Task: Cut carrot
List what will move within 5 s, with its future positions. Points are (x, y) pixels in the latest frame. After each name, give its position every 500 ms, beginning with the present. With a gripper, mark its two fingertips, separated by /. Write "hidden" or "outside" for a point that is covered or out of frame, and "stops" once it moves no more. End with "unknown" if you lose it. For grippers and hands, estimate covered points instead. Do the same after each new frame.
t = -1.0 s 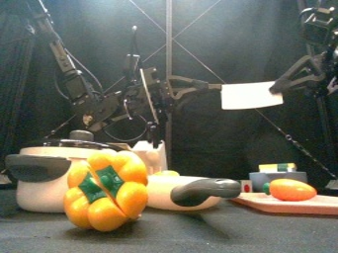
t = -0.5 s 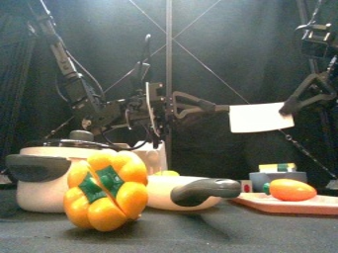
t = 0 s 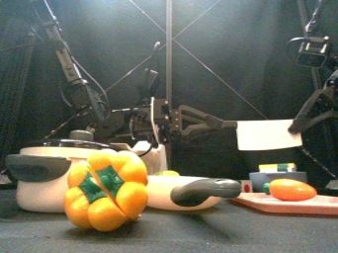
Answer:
white toy cleaver: (262, 133) (265, 151) (266, 156) (267, 160) (267, 162) (267, 165) (267, 170) (267, 173) (266, 174) (266, 177) (266, 181)
left gripper: (223, 122)/(222, 127) (226, 141)/(225, 146) (228, 144)/(227, 149) (228, 147)/(227, 152) (229, 149)/(228, 154) (229, 152)/(228, 157) (228, 157)/(227, 162) (227, 160)/(226, 165) (226, 161)/(225, 166) (228, 164)/(226, 169) (229, 168)/(228, 173)
right gripper: (289, 131)/(292, 130) (292, 148)/(294, 147) (294, 155)/(297, 154) (295, 159)/(298, 158) (295, 162)/(299, 161) (296, 166)/(299, 165) (297, 170)/(300, 169) (297, 172)/(300, 171) (297, 175)/(300, 174) (298, 179)/(301, 178) (299, 184)/(303, 183)

